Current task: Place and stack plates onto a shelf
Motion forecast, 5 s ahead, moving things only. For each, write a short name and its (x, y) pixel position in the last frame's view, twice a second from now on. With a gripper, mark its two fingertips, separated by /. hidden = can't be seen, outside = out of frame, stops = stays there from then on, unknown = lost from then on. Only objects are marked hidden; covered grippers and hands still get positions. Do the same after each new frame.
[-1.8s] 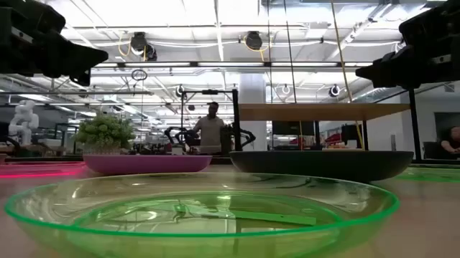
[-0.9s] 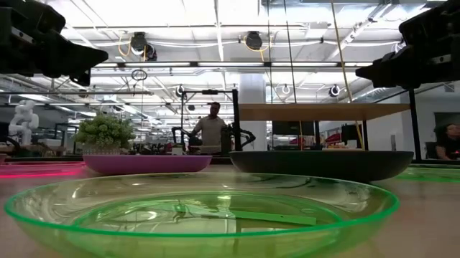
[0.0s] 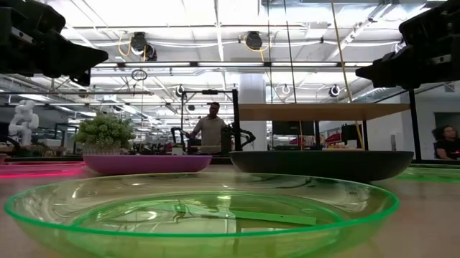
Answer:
robot's left gripper: (106, 56)/(106, 56) (106, 56)/(106, 56) (106, 56)/(106, 56) (106, 56)/(106, 56) (106, 55)/(106, 55) (106, 54)/(106, 54) (106, 55)/(106, 55) (106, 53)/(106, 53) (107, 30)/(106, 29) outside outside
robot's right gripper: (359, 81)/(359, 81) (359, 81)/(359, 81) (359, 81)/(359, 81) (363, 72)/(363, 72) (342, 34)/(342, 34) outside outside outside (295, 3)/(295, 3) (295, 3)/(295, 3) (295, 10)/(295, 10)

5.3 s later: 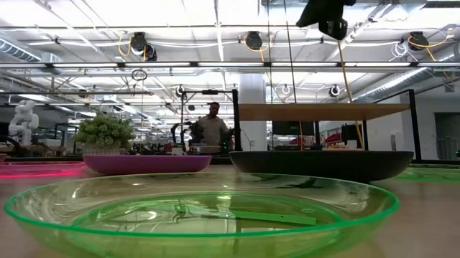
dark green plate: (321, 165) (321, 165) (321, 165) (321, 165) (321, 165) (321, 165) (321, 165) (319, 164) (312, 150) (291, 85) (269, 25)
robot's right gripper: (301, 25)/(301, 25) (319, 61)/(319, 61) (351, 96)/(352, 97) (360, 110)/(373, 119) (378, 114)/(396, 124) (372, 130)/(392, 140) (374, 135)/(394, 144) (375, 157)/(390, 163) (369, 148)/(369, 148) (351, 104)/(351, 104) (319, 48)/(319, 48)

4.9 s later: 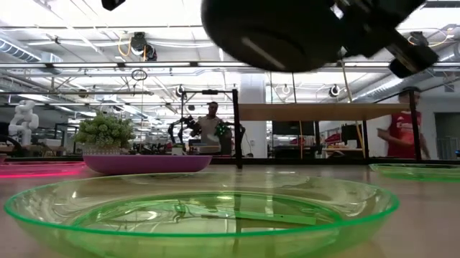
dark green plate: (272, 29) (259, 11) (254, 29) (259, 37) (289, 34) (296, 57) (311, 71) (328, 79) (333, 82) (336, 85) (339, 89)
robot's right gripper: (326, 61)/(326, 61) (304, 34)/(304, 34) (296, 46)/(296, 46) (297, 49)/(297, 50) (322, 45)/(322, 45) (330, 65)/(330, 65) (345, 75)/(345, 75) (363, 81)/(363, 81) (368, 83)/(368, 83) (368, 85)/(369, 85) (372, 88)/(372, 88)

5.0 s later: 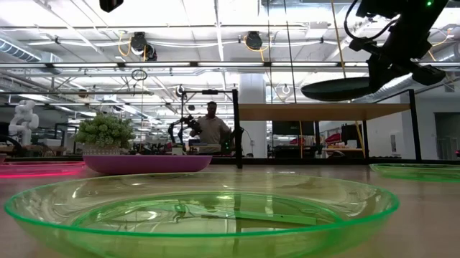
dark green plate: (339, 89) (341, 90) (341, 96) (341, 97) (341, 97) (341, 97) (341, 97) (341, 97) (341, 97) (341, 97) (349, 97)
robot's right gripper: (372, 88)/(372, 88) (373, 89)/(374, 89) (372, 89)/(375, 90) (370, 84)/(378, 89) (359, 71)/(367, 77) (320, 26)/(322, 31) (299, 37)/(300, 38) (319, 83)/(319, 83) (332, 95)/(332, 95) (346, 108)/(346, 108) (353, 106)/(353, 106)

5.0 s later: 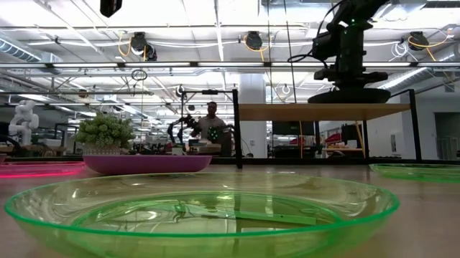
translucent green plate: (202, 217) (202, 217) (202, 217) (202, 217) (202, 217) (202, 217) (202, 217) (202, 217) (202, 217) (202, 217) (218, 219)
robot's left gripper: outside outside (147, 19)/(147, 19) (110, 53)/(110, 53) (104, 47)/(107, 42) (115, 30)/(119, 12) (87, 93)/(108, 53) (110, 151)/(158, 96) (120, 170)/(159, 133) (118, 183)/(148, 160) (132, 196)/(159, 174)
robot's right gripper: (353, 106)/(353, 106) (354, 102)/(354, 102) (349, 66)/(349, 66) (325, 32)/(325, 32) (312, 3)/(312, 3) outside outside outside stops

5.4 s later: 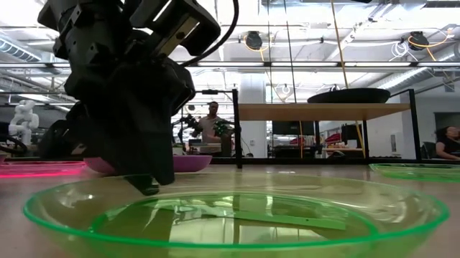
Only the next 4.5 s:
translucent green plate: (235, 220) (271, 211) (301, 130) (298, 49) (273, 41) (263, 41) (265, 44) (269, 48) (271, 60) (271, 83)
robot's left gripper: (150, 190)/(163, 180) (162, 184)/(163, 183) (204, 135)/(204, 134) (231, 73)/(232, 73) (225, 58)/(225, 57) (230, 50)/(230, 50) (227, 40)/(227, 40) (234, 43)/(234, 43) (247, 63)/(247, 63) (245, 83)/(245, 83)
robot's right gripper: outside outside outside outside outside outside outside (335, 17)/(335, 17) (342, 32)/(342, 32) (342, 31)/(342, 31)

